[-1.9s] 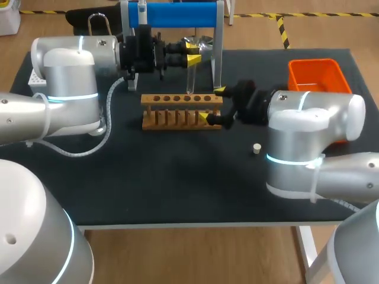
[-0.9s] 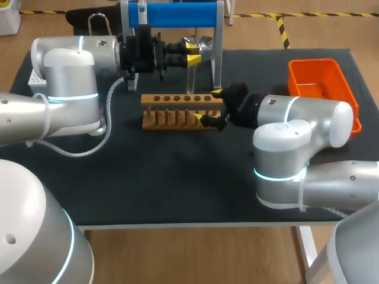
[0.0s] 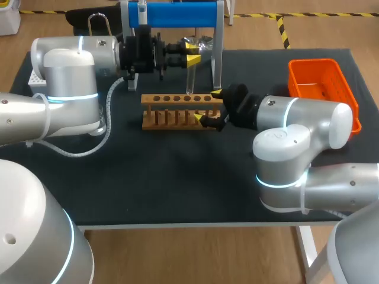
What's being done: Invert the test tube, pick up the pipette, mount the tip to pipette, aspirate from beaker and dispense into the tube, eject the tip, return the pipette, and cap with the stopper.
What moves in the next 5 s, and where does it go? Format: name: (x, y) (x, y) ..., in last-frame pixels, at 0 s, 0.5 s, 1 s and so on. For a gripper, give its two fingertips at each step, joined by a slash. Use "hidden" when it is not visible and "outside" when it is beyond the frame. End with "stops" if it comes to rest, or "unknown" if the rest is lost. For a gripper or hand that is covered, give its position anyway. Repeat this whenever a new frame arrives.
clear glass test tube: (191, 66) (190, 68) (189, 70) (188, 72) (188, 74) (188, 75) (188, 76) (187, 77) (187, 78) stops
robot's left gripper: (200, 50)/(201, 56) (198, 52)/(199, 57) (196, 54)/(197, 59) (196, 56)/(197, 61) (196, 58)/(196, 63) (197, 59)/(197, 63) (196, 61)/(196, 65) (195, 62)/(195, 66) (193, 63)/(193, 67) (194, 64)/(195, 69) (195, 65)/(195, 70)

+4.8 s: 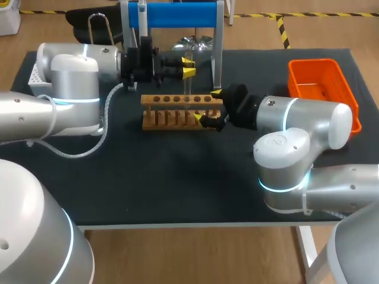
clear glass test tube: (188, 80) (188, 80) (188, 80) (188, 80) (188, 80) (187, 82) (187, 84) (187, 86) (187, 88) (187, 91) (186, 92)
robot's left gripper: (195, 65)/(196, 69) (195, 65)/(195, 70) (195, 65)/(195, 70) (195, 65)/(195, 70) (195, 66)/(195, 70) (194, 66)/(195, 71) (194, 69)/(194, 73) (194, 70)/(195, 75) (193, 73)/(194, 77) (193, 75)/(194, 80) (192, 78)/(193, 82)

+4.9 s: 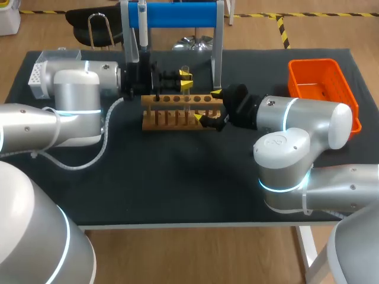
robot's left gripper: (192, 77)/(193, 82) (192, 75)/(193, 87) (174, 67)/(178, 85) (152, 69)/(161, 88) (122, 63)/(135, 81) (43, 72)/(65, 83) (26, 74)/(51, 82) (28, 66)/(52, 72) (32, 64)/(55, 69) (36, 63)/(59, 67) (36, 63)/(59, 67)

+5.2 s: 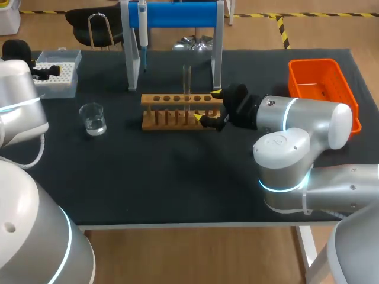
robot's left gripper: (36, 63)/(59, 67) (38, 62)/(61, 66) (43, 61)/(67, 65) (49, 63)/(68, 67) (55, 63)/(65, 65) (54, 61)/(64, 63) (55, 61)/(64, 63) stops

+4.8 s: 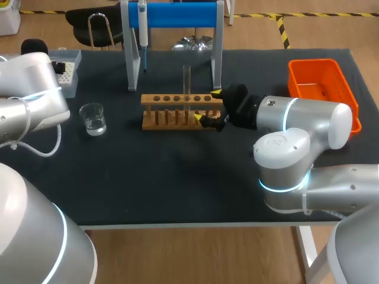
robot's left gripper: (57, 63)/(65, 65) (57, 63)/(65, 64) (57, 63)/(64, 65) (57, 64)/(64, 65) (58, 64)/(62, 65) (59, 64)/(61, 65) (58, 61)/(60, 62) (57, 58)/(59, 58) (56, 53)/(58, 53) (55, 46)/(57, 47) (65, 46)/(67, 47)

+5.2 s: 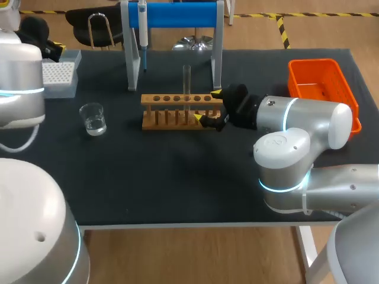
blue pipette tip: (62, 56) (60, 54) (86, 66) (108, 76) (126, 85) (155, 92) (184, 99) (195, 102) stops
robot's left gripper: (62, 47)/(64, 48) (60, 46)/(62, 47) (87, 59)/(88, 60) (121, 68)/(122, 69) (117, 70)/(118, 71) (153, 78)/(154, 80) (190, 88)/(191, 90) (200, 92)/(201, 94) stops
robot's right gripper: (194, 116)/(209, 96) (194, 116)/(209, 96) (194, 116)/(209, 96) (194, 116)/(209, 96) (194, 116)/(209, 96) (194, 116)/(209, 96) (194, 116)/(209, 96) (194, 116)/(209, 96) (198, 112)/(211, 90) (207, 118)/(214, 93) (225, 121)/(226, 95)

